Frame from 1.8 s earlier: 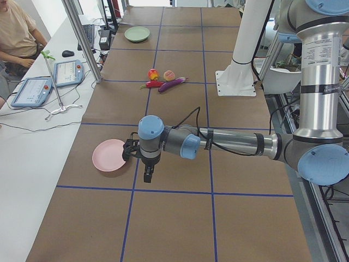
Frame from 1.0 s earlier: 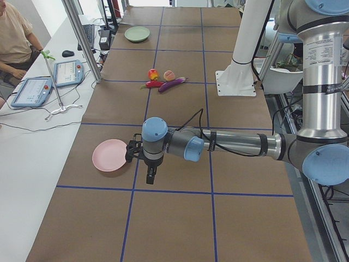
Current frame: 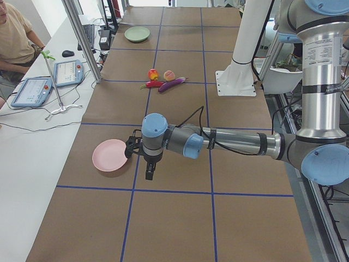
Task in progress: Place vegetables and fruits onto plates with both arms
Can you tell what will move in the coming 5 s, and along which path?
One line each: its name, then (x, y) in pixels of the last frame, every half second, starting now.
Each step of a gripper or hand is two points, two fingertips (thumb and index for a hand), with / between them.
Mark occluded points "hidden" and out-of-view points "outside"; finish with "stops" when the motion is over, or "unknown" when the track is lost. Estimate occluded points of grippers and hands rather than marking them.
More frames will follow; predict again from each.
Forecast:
purple eggplant: (172, 84) (172, 84) (172, 84) (172, 84) (172, 84) (172, 84) (171, 84) (167, 82) (162, 81) (148, 94) (129, 114)
human hand on the left: (29, 69)/(29, 72) (29, 68)/(29, 72) (28, 68)/(28, 71) (27, 67)/(26, 71) (28, 67)/(27, 71) (29, 67)/(28, 71) (27, 66)/(26, 70) (18, 65)/(18, 69) (9, 64)/(10, 67) (7, 58)/(7, 61) (8, 50)/(7, 53)
human hand on the right: outside outside outside outside outside outside outside outside (31, 43)/(34, 47) (27, 39)/(30, 43) (22, 32)/(24, 37)
robot's left gripper: (150, 177)/(154, 159) (149, 157)/(151, 140) (148, 120)/(147, 107) (156, 97)/(151, 86) (166, 86)/(160, 78) (169, 87)/(163, 79) (169, 88)/(164, 81) (168, 88)/(165, 84) (162, 83)/(159, 79) (148, 92)/(146, 88) (124, 117)/(123, 112)

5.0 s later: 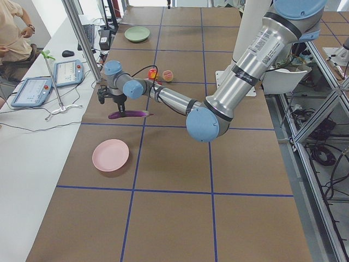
purple eggplant: (129, 114) (119, 132) (109, 150) stops
human hand on the left: (8, 50)/(7, 53) (17, 59)/(17, 63) (27, 68)/(27, 72) stops
robot's left gripper: (124, 117)/(123, 112) (106, 145)/(106, 140) (103, 153)/(103, 147) (100, 153)/(100, 140) (98, 144)/(98, 131) (104, 129)/(103, 116) (112, 117)/(109, 105) (114, 117)/(111, 104) (116, 115)/(112, 103) stops
robot's right gripper: (169, 9)/(168, 6) (167, 11)/(166, 8) (164, 20)/(164, 17) (161, 34)/(163, 31) (164, 50)/(168, 47) (165, 61)/(172, 57) (164, 69)/(172, 65) (163, 74)/(171, 71) (164, 76)/(173, 72) stops

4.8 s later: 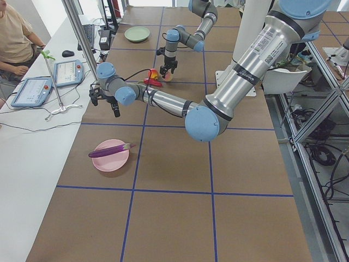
pale pink peach: (167, 76) (164, 68) (160, 60) (152, 47) (144, 35) (142, 33) stops
human hand on the left: (27, 68)/(27, 72) (27, 61)/(28, 65) (27, 54)/(30, 58) outside outside outside (28, 69)/(27, 73) stops
robot's left gripper: (117, 116)/(114, 104) (118, 116)/(114, 103) (122, 110)/(118, 98) (136, 97)/(133, 86) (145, 87)/(144, 77) (148, 83)/(148, 73) (148, 82)/(153, 74) (150, 84)/(157, 78) (153, 84)/(160, 78) (153, 85)/(159, 80) (155, 85)/(158, 83)
robot's right gripper: (164, 77)/(172, 73) (163, 77)/(171, 73) (158, 67)/(166, 64) (149, 48)/(155, 45) (140, 35)/(144, 30) (139, 33)/(142, 27) (139, 31)/(142, 25) (138, 30)/(142, 24) (139, 26)/(143, 21) stops

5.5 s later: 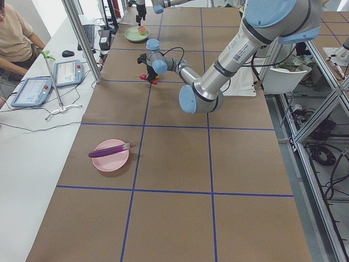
red chili pepper: (148, 79) (129, 105) (111, 131) (106, 146) (109, 154) (110, 160) stops
robot's left gripper: (150, 83)/(152, 82) (134, 104)/(136, 102) (116, 135)/(117, 132) (113, 155)/(113, 151) (115, 160)/(115, 157) (114, 159)/(114, 152) (112, 145)/(113, 131) (114, 132)/(114, 119) (115, 128)/(115, 115) stops
robot's right gripper: (140, 26)/(144, 21) (141, 26)/(145, 21) (141, 25)/(145, 21) (140, 26)/(144, 21) (140, 26)/(144, 22) (140, 28)/(145, 24) (147, 39)/(153, 36) (153, 56)/(162, 53) (150, 65)/(160, 63) (151, 67)/(162, 66) (151, 69)/(162, 68)

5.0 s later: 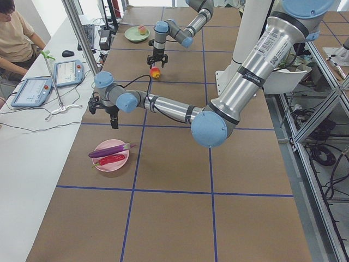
red-yellow pomegranate: (155, 73) (155, 73) (155, 73) (155, 73) (148, 59) (141, 46) (137, 35) (138, 29) (139, 29) (140, 31) (140, 33)
human hand on the left: (28, 70)/(27, 74) (31, 63)/(31, 67) (33, 55)/(36, 59) (35, 48)/(40, 52) stops
robot's left gripper: (116, 128)/(116, 115) (117, 128)/(117, 115) (117, 128)/(117, 115) (117, 129)/(117, 116) (117, 128)/(117, 115) (118, 126)/(118, 113) (121, 123)/(120, 110) (122, 122)/(121, 110) (122, 122)/(122, 110) (122, 122)/(122, 110) (123, 120)/(124, 107)
robot's right gripper: (151, 69)/(162, 68) (151, 70)/(162, 69) (150, 71)/(161, 70) (149, 71)/(160, 71) (148, 70)/(157, 69) (138, 51)/(145, 49) (133, 33)/(139, 30) (136, 29)/(140, 25) (136, 32)/(141, 27) (137, 34)/(142, 28) (137, 29)/(141, 24)

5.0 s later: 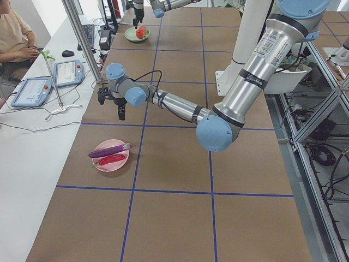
human hand on the left: (34, 48)/(39, 52) (32, 57)/(34, 62) (29, 67)/(29, 71) (28, 70)/(27, 74) stops
robot's left gripper: (123, 120)/(124, 107) (130, 133)/(134, 119) (141, 151)/(147, 136) (151, 168)/(156, 151) (160, 173)/(164, 156) (162, 176)/(166, 158) (168, 177)/(172, 158) (171, 176)/(174, 158) (172, 177)/(175, 158) (171, 177)/(174, 158) (169, 176)/(172, 157)
robot's right gripper: (137, 29)/(141, 24) (147, 17)/(150, 13) (160, 11)/(161, 6) (168, 4)/outside (170, 4)/outside (170, 5)/(169, 1) (170, 6)/(169, 2) stops

